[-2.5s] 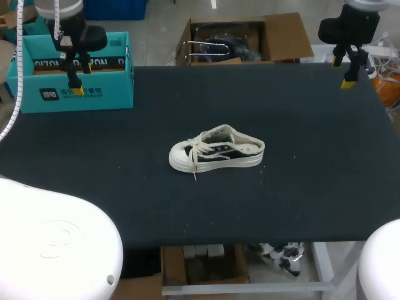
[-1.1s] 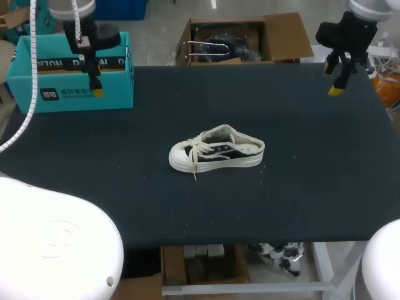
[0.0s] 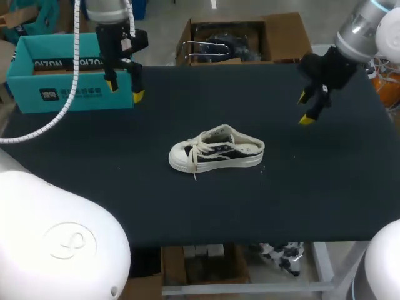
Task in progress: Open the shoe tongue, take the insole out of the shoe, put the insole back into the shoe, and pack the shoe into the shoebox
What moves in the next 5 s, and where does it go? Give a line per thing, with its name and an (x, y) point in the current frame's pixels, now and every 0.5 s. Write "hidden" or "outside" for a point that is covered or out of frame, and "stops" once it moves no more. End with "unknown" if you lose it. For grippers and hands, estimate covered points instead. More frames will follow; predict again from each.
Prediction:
robot's left gripper: (125, 90) (158, 100) (178, 110) (190, 117) (197, 121) (203, 124) (214, 127) (226, 131) (226, 136) (223, 129) (197, 129)
robot's right gripper: (305, 108) (286, 123) (274, 142) (261, 149) (256, 153) (252, 153) stops

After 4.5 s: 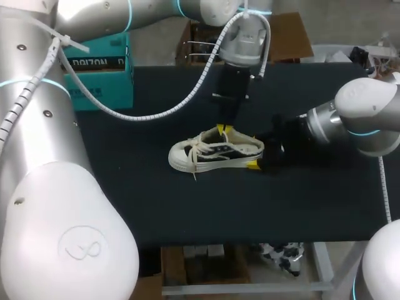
robot's left gripper: (223, 129) (197, 129) (184, 134) (181, 135) (188, 113) (207, 104) (213, 104) (220, 123) (222, 140) (222, 151) (221, 157)

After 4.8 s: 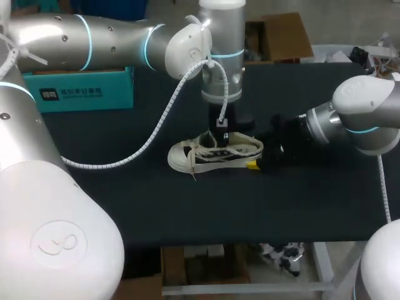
blue and white insole: (219, 152) (219, 152) (219, 152) (219, 151) (218, 149) (218, 144) (222, 145) (228, 147) (233, 148) (237, 146) (240, 145)
robot's left gripper: (222, 156) (220, 158) (220, 156) (220, 151) (219, 147) (216, 140) (220, 131) (233, 134) (243, 138) (251, 145) (253, 140)

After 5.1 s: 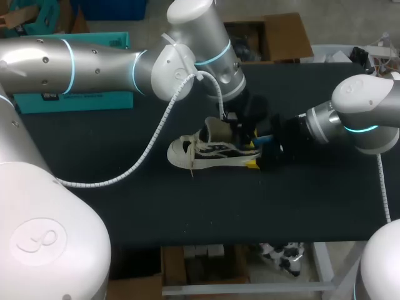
blue and white insole: (241, 144) (244, 137) (250, 128) (266, 110) (272, 98) (261, 92) (230, 84) (190, 90) (157, 105) (141, 113) (144, 113)
robot's left gripper: (252, 139) (254, 132) (257, 120) (273, 102) (275, 80) (266, 81) (226, 70) (183, 76) (146, 92) (126, 101) (125, 103)
robot's right gripper: (251, 153) (251, 153) (251, 152) (263, 153) (275, 142) (280, 124) (272, 114) (248, 109) (232, 119) (226, 123) (226, 126)

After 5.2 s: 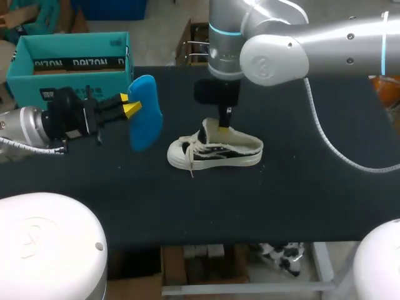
black and white canvas shoe: (214, 148) (218, 146) (222, 147) (227, 150) stops
blue and white insole: (145, 113) (170, 90) (181, 77) (184, 70) (189, 73) (202, 83) (208, 103) (202, 123) stops
robot's left gripper: (132, 101) (158, 80) (172, 58) (171, 56) (177, 60) (185, 64) (198, 84) (188, 104) stops
robot's right gripper: (225, 126) (228, 126) (231, 130) (239, 138) (251, 134) (257, 135) (271, 139) (284, 146) (284, 149) (281, 145) (279, 137)

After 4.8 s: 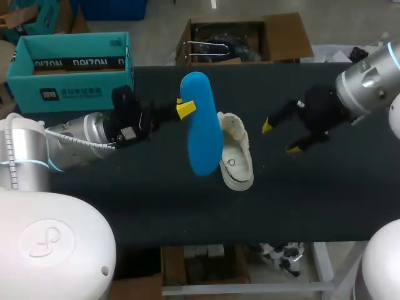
blue and white insole: (202, 124) (202, 124) (202, 124) (202, 124) (208, 126) (222, 130) (235, 134) (244, 138) (247, 141) (249, 145) (248, 151)
robot's left gripper: (188, 103) (187, 103) (187, 103) (187, 103) (189, 103) (210, 115) (224, 124) (227, 125) (210, 123) (201, 116) (202, 112)
robot's right gripper: (281, 140) (279, 140) (276, 138) (268, 143) (262, 147) (255, 153) (251, 155) (252, 157) (255, 159) (255, 162) (255, 170)

